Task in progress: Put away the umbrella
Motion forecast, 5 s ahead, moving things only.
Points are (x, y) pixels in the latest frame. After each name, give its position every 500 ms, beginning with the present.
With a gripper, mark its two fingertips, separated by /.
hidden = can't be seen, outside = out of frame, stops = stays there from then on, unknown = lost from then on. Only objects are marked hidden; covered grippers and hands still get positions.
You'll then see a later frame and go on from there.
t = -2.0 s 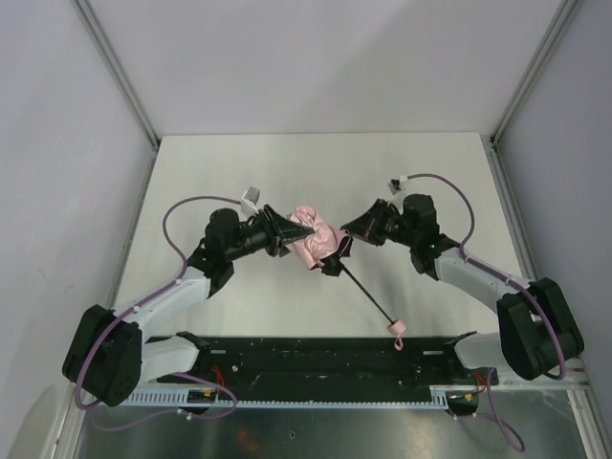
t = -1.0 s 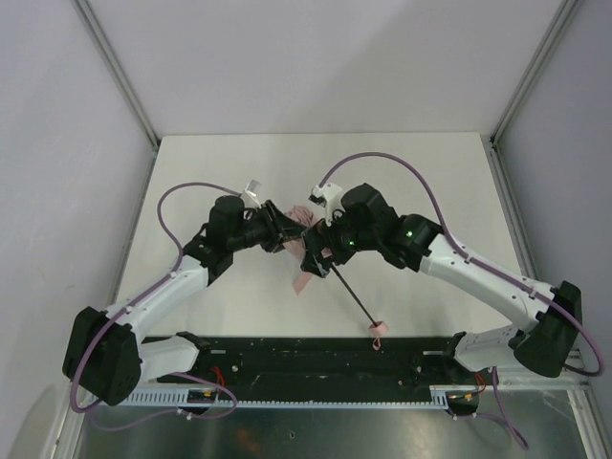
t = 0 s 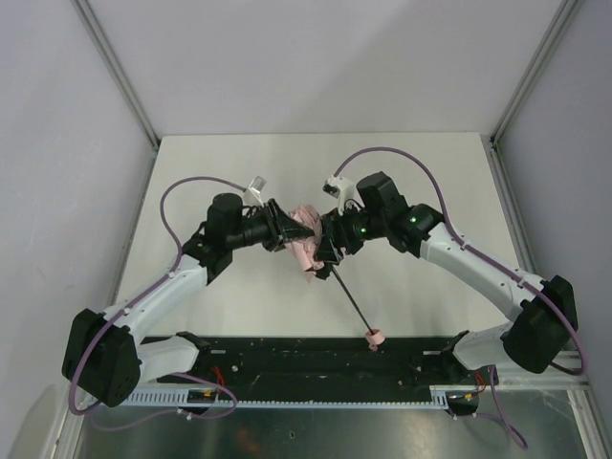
pink folding umbrella: (318, 252) (318, 253) (318, 255) (321, 255) (334, 250) (340, 244) (340, 244) (339, 244) (342, 231) (335, 229) (336, 229)
robot's left gripper: (308, 237)/(313, 233) (311, 236)/(316, 233) (308, 234)/(318, 227) (307, 238)/(318, 235) (290, 231)/(306, 231) (315, 226)/(324, 230) (300, 257)/(317, 272) (315, 267)/(322, 284) (324, 297)/(324, 297) (362, 300)/(362, 300) (350, 304)/(350, 304)
robot's right gripper: (315, 256)/(329, 245) (309, 260)/(318, 252) (315, 257)/(318, 255) (323, 253)/(326, 251) (340, 245)/(344, 244) (344, 237)/(349, 236) (346, 237)/(350, 236) (345, 238)/(348, 236) (350, 224)/(354, 223) (341, 226)/(346, 225) (342, 225)/(347, 224)

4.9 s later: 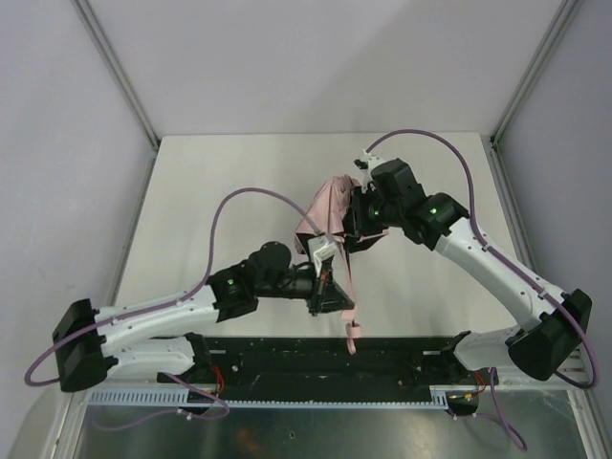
pink folding umbrella: (337, 229) (333, 229) (337, 235) (332, 249) (349, 248) (343, 254) (341, 260) (337, 247) (332, 253) stops
robot's left gripper: (355, 305)/(355, 305) (342, 303)/(342, 303) (344, 296)/(344, 296) (322, 254)/(322, 254) (298, 258)/(298, 258) (284, 258)/(284, 258) (282, 254)/(285, 256) (261, 243)/(286, 248) (293, 214)/(307, 209) (301, 219)/(314, 203) (291, 222)/(304, 206)
robot's right gripper: (343, 227)/(348, 226) (336, 227)/(341, 228) (341, 232)/(347, 232) (338, 240)/(343, 238) (358, 238)/(362, 236) (350, 247)/(353, 245) (343, 253)/(347, 251) (342, 237)/(346, 234) (337, 245)/(341, 241) stops

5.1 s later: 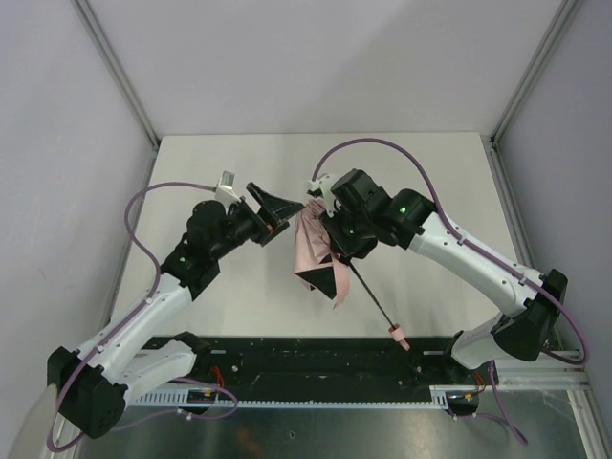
pink folding umbrella: (331, 254) (329, 257) (328, 249) (330, 208) (324, 171) (301, 135) (294, 124) (306, 133) (315, 140) (318, 144) (321, 148)
robot's left gripper: (289, 222)/(302, 205) (311, 226)/(324, 211) (324, 211)/(325, 209) (308, 172)/(308, 171) (290, 145)/(289, 144) (257, 113)/(255, 112) (244, 97)/(240, 96) (266, 108)/(262, 107) (275, 114)/(271, 112) (278, 115)/(274, 113) (284, 118)/(280, 117)
robot's right gripper: (334, 247)/(338, 244) (327, 248)/(331, 244) (324, 244)/(337, 234) (334, 233)/(359, 222) (306, 263)/(330, 246) (381, 225)/(410, 218) (407, 216)/(428, 234) (313, 207)/(312, 235) (287, 209)/(282, 235) (303, 207)/(295, 234) (305, 206)/(296, 234)

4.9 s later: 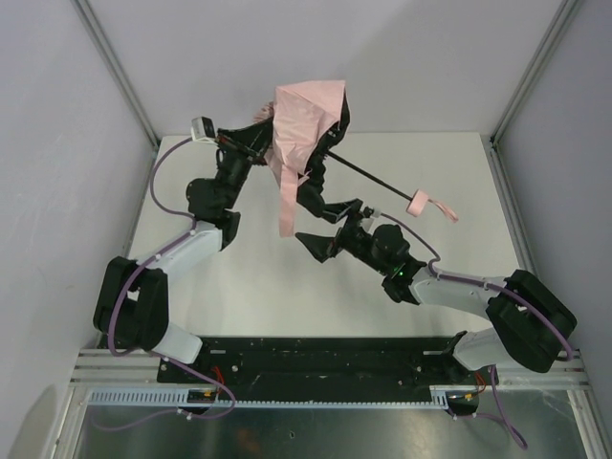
pink folding umbrella: (320, 148) (325, 145) (331, 145) (336, 149) (340, 192) (336, 233) (334, 260) (325, 280) (316, 298) (312, 292) (310, 279)
robot's left gripper: (283, 118)/(279, 116) (289, 110)/(285, 108) (295, 112)/(292, 110) (301, 118)/(297, 116) (303, 165)/(299, 161) (303, 205)/(299, 201) (304, 233)/(302, 228) (300, 237)/(302, 231) (297, 274)/(300, 268) (296, 270)/(300, 264) (286, 260)/(289, 254)
robot's right gripper: (305, 205)/(296, 232) (301, 214)/(295, 241) (291, 207)/(285, 232) (286, 217)/(285, 218) (314, 211)/(314, 211) (330, 209)/(330, 209) (339, 202)/(339, 202) (308, 220)/(308, 220) (292, 273)/(292, 273) (288, 274)/(288, 274) (284, 265)/(284, 265)

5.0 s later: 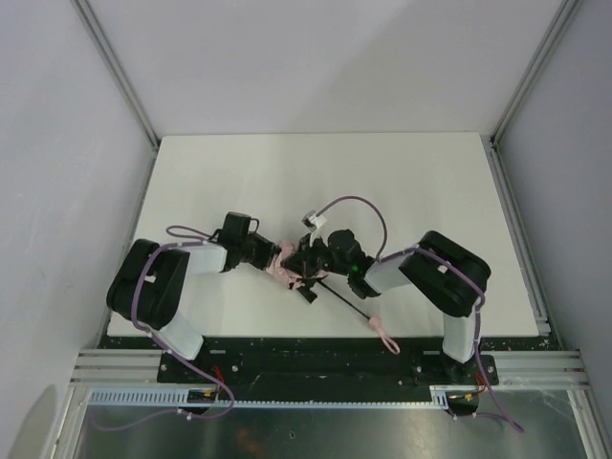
pink folding umbrella: (310, 278) (310, 271) (312, 267) (314, 269) (310, 279) (299, 279) (300, 275) (298, 277) (298, 278) (304, 256) (317, 248)
robot's left gripper: (286, 260)/(289, 253) (260, 252)/(267, 224) (271, 262)/(280, 237) (288, 258)/(292, 247) (283, 260)/(284, 259) (270, 261)/(271, 259) (268, 259)/(269, 257) (268, 261)/(269, 260) (266, 257)/(266, 256) (257, 256)/(271, 233) (254, 229)/(272, 213)
robot's right gripper: (284, 264)/(284, 264) (288, 261)/(288, 261) (292, 257)/(292, 257) (294, 258)/(294, 258) (286, 265)/(286, 265) (279, 264)/(279, 264) (279, 247)/(279, 247) (274, 261)/(274, 261) (273, 274)/(273, 274) (289, 260)/(289, 260) (302, 247)/(302, 247)

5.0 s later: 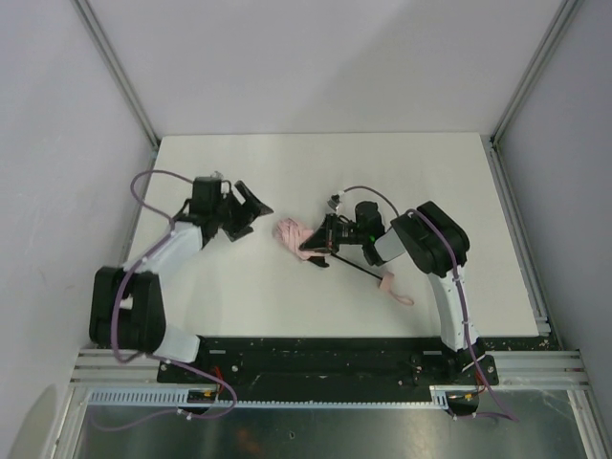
pink folding umbrella: (317, 248) (326, 245) (330, 243) (334, 241) (339, 239) (337, 263) (333, 274) (331, 275) (328, 280) (324, 288) (323, 289)
robot's left gripper: (254, 228)/(272, 211) (281, 211)/(301, 233) (284, 218)/(293, 247) (301, 211)/(305, 238) (308, 230)/(308, 230) (315, 264)/(315, 264) (308, 280)/(308, 280) (305, 278)/(305, 278) (301, 274)/(301, 274) (265, 240)/(289, 237) (269, 291)/(279, 266)
robot's right gripper: (302, 247)/(302, 247) (307, 242)/(307, 242) (313, 239)/(313, 239) (317, 237)/(317, 237) (320, 235)/(320, 235) (315, 247)/(315, 247) (315, 252)/(315, 252) (313, 258)/(313, 258) (317, 267)/(317, 267) stops

